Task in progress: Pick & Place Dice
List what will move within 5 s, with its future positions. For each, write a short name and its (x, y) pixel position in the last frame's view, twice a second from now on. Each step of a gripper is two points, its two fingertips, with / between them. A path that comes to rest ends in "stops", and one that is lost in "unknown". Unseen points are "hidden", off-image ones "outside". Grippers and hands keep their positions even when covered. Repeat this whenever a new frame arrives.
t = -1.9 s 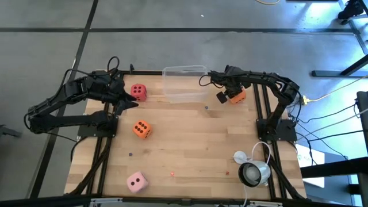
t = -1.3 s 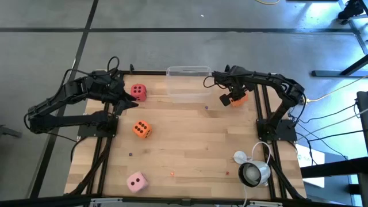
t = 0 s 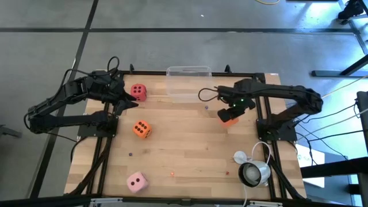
large orange die: (229, 117) (213, 109) (201, 87) (201, 74) (197, 74) (197, 75) (197, 81) (197, 82) (193, 85) (187, 88) (186, 87)
robot's right gripper: (233, 119)/(233, 119) (220, 112)/(220, 112) (208, 92)/(208, 92) (206, 79)/(206, 79) (203, 79)/(203, 79) (204, 79)/(204, 79) (204, 84)/(204, 84) (204, 84)/(204, 84) (203, 85)/(204, 84) (199, 85)/(206, 81) (199, 84)/(207, 79)

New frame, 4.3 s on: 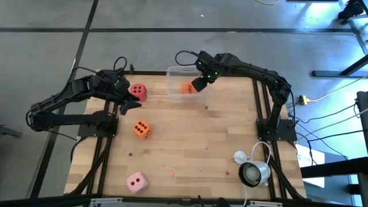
robot's right gripper: (200, 85)/(205, 81) (199, 86)/(206, 80) (210, 85)/(218, 79) (224, 98)/(233, 94) (215, 114)/(223, 112) (207, 112)/(214, 110) (205, 107)/(213, 105) (204, 108)/(211, 105) (203, 109)/(210, 106) (204, 109)/(208, 107) (204, 110)/(206, 109)

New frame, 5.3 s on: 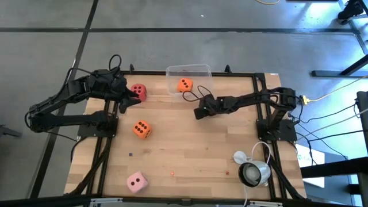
robot's right gripper: (203, 115)/(204, 115) (205, 127)/(206, 126) (205, 117)/(207, 117) (212, 93)/(214, 93) (208, 76)/(209, 75) (200, 75)/(202, 75) (202, 79)/(204, 78) (202, 79)/(203, 79) (201, 79)/(203, 78) (196, 81)/(204, 78) (196, 81)/(204, 77)

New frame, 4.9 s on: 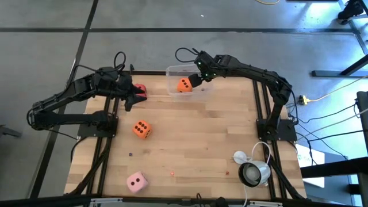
robot's right gripper: (195, 81)/(204, 77) (205, 97)/(211, 90) (217, 132)/(220, 124) (222, 161)/(224, 152) (224, 180)/(225, 172) (221, 181)/(224, 173) (225, 178)/(228, 170) (226, 178)/(228, 170) (228, 179)/(229, 172) (227, 177)/(227, 175) (226, 177)/(227, 175)

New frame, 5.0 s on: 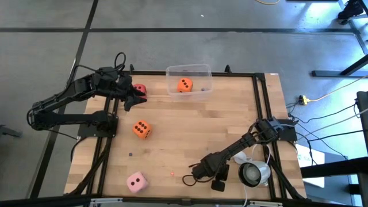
robot's left gripper: (145, 95)/(147, 100) (145, 95)/(147, 100) (145, 93)/(147, 99) (154, 90)/(153, 97) (154, 98)/(155, 104) (147, 107)/(149, 112) (143, 109)/(145, 114) (143, 110)/(145, 115) (143, 110)/(145, 115) (143, 110)/(145, 115) (138, 113)/(140, 119)
robot's right gripper: (226, 177)/(227, 175) (220, 176)/(220, 174) (217, 162)/(218, 161) (221, 130)/(223, 129) (219, 96)/(220, 95) (198, 78)/(199, 77) (195, 77)/(197, 77) (201, 78)/(202, 77) (200, 78)/(202, 77) (197, 80)/(203, 77) (198, 77)/(204, 75)

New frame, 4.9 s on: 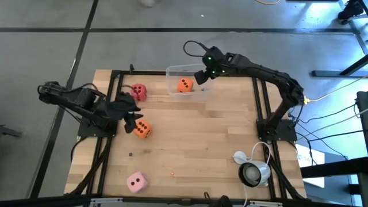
robot's left gripper: (141, 111)/(143, 116) (140, 114)/(140, 126) (138, 116)/(137, 128) (138, 122)/(138, 133) (138, 126)/(137, 137) (140, 122)/(139, 134) (141, 127)/(138, 138) (143, 126)/(141, 136) (143, 126)/(143, 137) (143, 128)/(143, 133) (144, 131)/(144, 135)
robot's right gripper: (198, 78)/(203, 75) (207, 76)/(212, 73) (217, 85)/(221, 82) (218, 84)/(223, 81) (220, 86)/(224, 82) (220, 86)/(224, 82) (220, 86)/(224, 83) (220, 86)/(224, 83) (220, 88)/(224, 84) (219, 90)/(223, 86) (219, 92)/(223, 88)

